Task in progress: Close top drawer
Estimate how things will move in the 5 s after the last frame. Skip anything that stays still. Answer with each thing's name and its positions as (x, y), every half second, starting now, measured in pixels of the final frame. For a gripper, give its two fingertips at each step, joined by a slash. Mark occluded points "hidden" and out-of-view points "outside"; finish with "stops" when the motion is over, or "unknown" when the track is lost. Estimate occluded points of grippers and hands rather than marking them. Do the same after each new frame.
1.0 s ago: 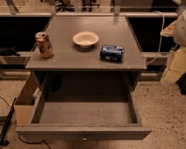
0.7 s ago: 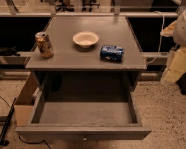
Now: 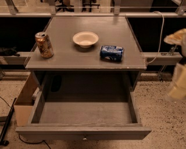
robot gripper: (164, 40)/(168, 99) (161, 62)/(164, 124) (152, 80)/(156, 138) (141, 98)/(146, 146) (134, 117)/(138, 143) (132, 130)/(132, 137) (133, 132)/(133, 135) (126, 139)/(126, 142) (118, 147)/(119, 148) (113, 146)/(114, 148) (111, 141)/(112, 145)

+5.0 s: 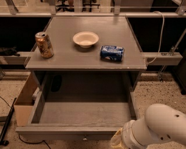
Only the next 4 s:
grey wooden drawer: (85, 105) (85, 105) (86, 103) (86, 95) (86, 91) (87, 87) (87, 85) (87, 82) (87, 79)
robot gripper: (111, 141)/(112, 145) (111, 140)/(111, 146) (112, 133)/(115, 148) (113, 119)/(114, 143) (108, 114)/(106, 125) (106, 109)/(105, 114) (108, 103)/(107, 116) (112, 96)/(109, 124) (113, 93)/(111, 120)

